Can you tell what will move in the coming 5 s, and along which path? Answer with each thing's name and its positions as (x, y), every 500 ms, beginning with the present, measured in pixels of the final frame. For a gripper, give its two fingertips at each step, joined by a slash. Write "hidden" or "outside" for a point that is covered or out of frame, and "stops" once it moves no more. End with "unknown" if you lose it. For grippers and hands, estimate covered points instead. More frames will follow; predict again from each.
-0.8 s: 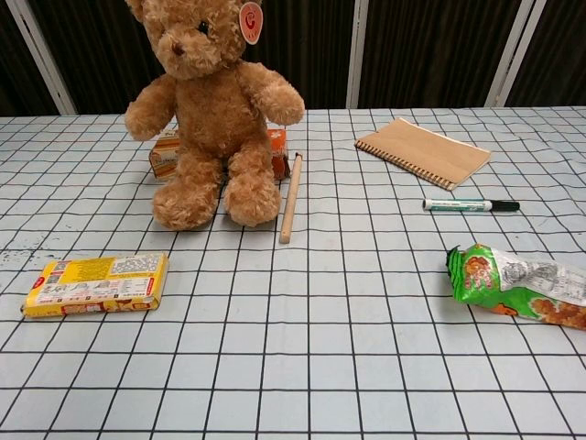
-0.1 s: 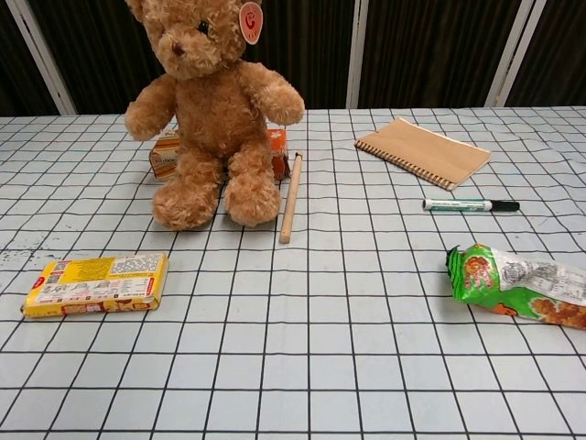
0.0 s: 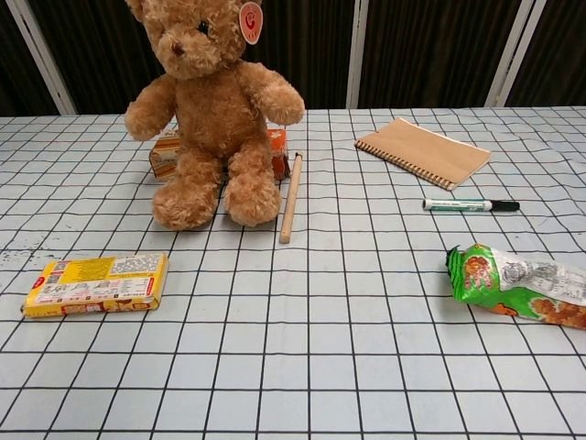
orange-tipped gripper: outside (35, 65)/(41, 108) (80, 81)/(92, 117) (128, 103)/(144, 131) (150, 105)/(165, 131) (160, 103)/(172, 126) (159, 101)/(170, 120) (158, 97)/(170, 115) (160, 96)/(172, 116) (162, 96)/(174, 117) (161, 89)/(174, 111)

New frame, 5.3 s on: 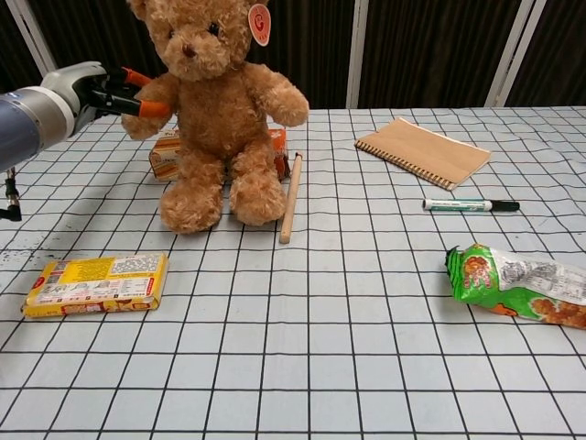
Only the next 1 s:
orange-tipped gripper: (155, 85)/(169, 110) (103, 61)/(116, 101) outside

